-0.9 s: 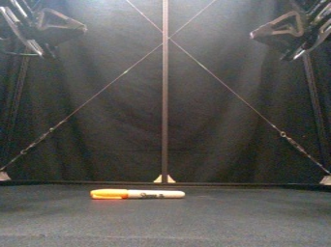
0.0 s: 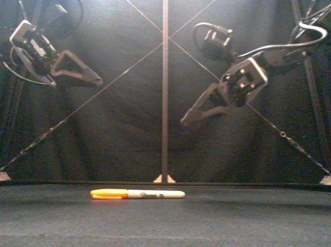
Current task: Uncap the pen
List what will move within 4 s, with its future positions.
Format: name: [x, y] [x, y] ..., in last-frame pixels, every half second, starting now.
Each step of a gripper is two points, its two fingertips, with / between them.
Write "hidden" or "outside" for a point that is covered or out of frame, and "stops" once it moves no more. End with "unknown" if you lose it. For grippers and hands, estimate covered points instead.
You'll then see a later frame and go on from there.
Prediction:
white marker pen body: [144, 194] [144, 194] [144, 194] [148, 161] [152, 128] [156, 101] [156, 98] [169, 102] [185, 93]
orange pen cap: [109, 194] [109, 194] [109, 194] [116, 158] [124, 122] [129, 93] [130, 91] [126, 90] [117, 85]
left gripper: [102, 81]/[101, 84] [101, 80]/[102, 88] [99, 78]/[104, 91] [111, 80]/[112, 93] [123, 82]/[120, 95] [133, 85]/[127, 97] [137, 91]/[134, 97] [132, 90]/[130, 95] [123, 84]/[121, 89]
right gripper: [182, 121]/[184, 124] [172, 160]/[173, 158] [162, 199]/[162, 192] [163, 166]/[164, 160] [165, 133]/[166, 129] [166, 106]/[168, 104] [165, 103]/[167, 101] [180, 105]/[182, 102] [196, 96]/[198, 94]

